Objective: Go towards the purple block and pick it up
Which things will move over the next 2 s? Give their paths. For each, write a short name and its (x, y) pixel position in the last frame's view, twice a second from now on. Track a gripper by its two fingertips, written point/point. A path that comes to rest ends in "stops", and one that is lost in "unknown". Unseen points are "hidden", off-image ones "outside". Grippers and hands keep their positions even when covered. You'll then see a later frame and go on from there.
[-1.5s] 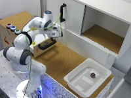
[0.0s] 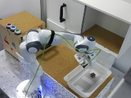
gripper: (90, 65)/(86, 59) (94, 72)/(89, 67) (95, 77)/(90, 71) (96, 76)/(91, 70) (97, 75)/(92, 70)

